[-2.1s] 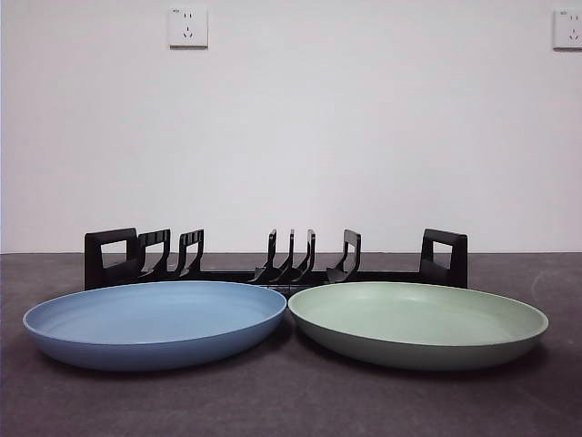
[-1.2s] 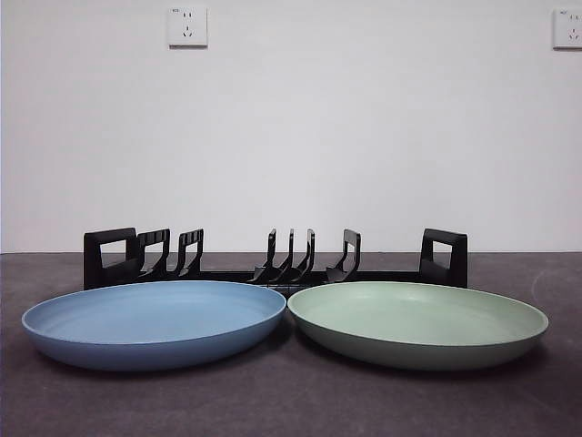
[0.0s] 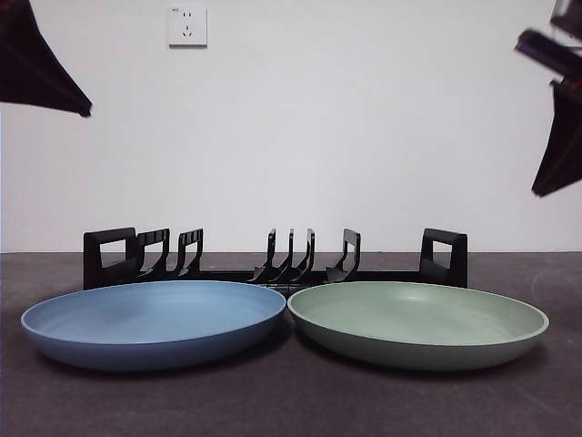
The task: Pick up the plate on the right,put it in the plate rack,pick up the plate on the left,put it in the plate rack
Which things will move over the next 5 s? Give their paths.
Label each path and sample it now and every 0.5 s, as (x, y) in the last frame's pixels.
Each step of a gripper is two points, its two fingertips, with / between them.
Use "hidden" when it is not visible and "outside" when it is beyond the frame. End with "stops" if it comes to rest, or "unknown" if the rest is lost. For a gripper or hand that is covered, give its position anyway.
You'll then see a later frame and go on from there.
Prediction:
green plate: (417, 325) (417, 325) (417, 324) (420, 312) (422, 223) (378, 183) (377, 161) (339, 154) (261, 109) (200, 91) (183, 151)
left gripper: (89, 111)/(84, 112) (152, 93)/(109, 130) (191, 60)/(148, 89) (220, 86)/(182, 109) (307, 162)/(302, 160) (343, 210)/(334, 153) (347, 191)/(341, 156) (339, 168)/(332, 153) (279, 84)/(270, 77) (217, 42)/(206, 40) (202, 102)/(192, 99)
right gripper: (535, 191)/(541, 194) (501, 252)/(547, 273) (499, 324)/(531, 325) (507, 293)/(519, 295) (508, 208)/(517, 210) (474, 171)/(485, 176) (474, 148)/(486, 156) (456, 66)/(486, 96) outside outside outside

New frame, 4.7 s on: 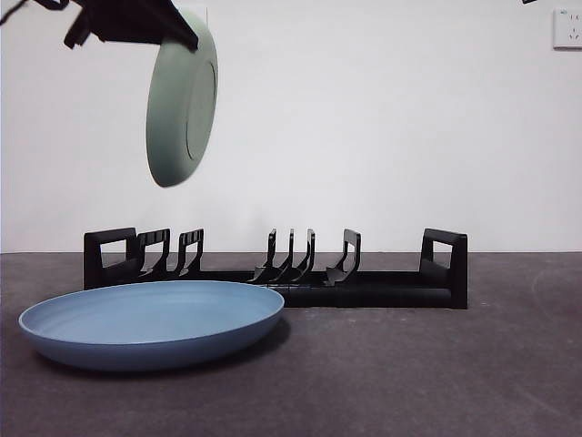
green plate: (182, 98) (184, 182) (179, 193) (175, 204) stops
blue plate: (151, 325) (151, 325) (151, 325) (151, 325) (151, 325) (151, 325) (159, 332) (185, 305) (284, 198) (320, 147) (345, 163)
left gripper: (196, 46)/(186, 45) (205, 135)/(195, 132) (203, 141)/(177, 151) (200, 121)/(161, 143) outside outside outside outside (338, 93)/(335, 77) (359, 187)/(352, 141) (360, 172)/(353, 151)
right gripper: outside outside outside (457, 6)/(487, 38) (335, 139)/(376, 174) (274, 260)/(312, 284) (280, 309)/(302, 320) (309, 293)/(319, 296) (391, 194)/(401, 198) (429, 151)/(439, 155) (444, 96)/(470, 109)

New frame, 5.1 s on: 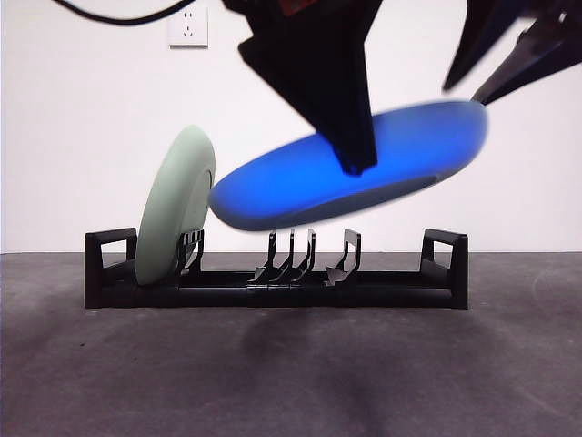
blue plate: (348, 166) (361, 124) (339, 87) (333, 118) (333, 174) (334, 201) (346, 208) stops
left gripper: (360, 169)/(353, 152) (404, 91)/(393, 84) (362, 26)/(352, 26) (349, 55)/(340, 57) (352, 117)/(342, 120) (356, 151)/(346, 153) (363, 168)/(335, 177) (376, 71)/(339, 89) outside outside outside

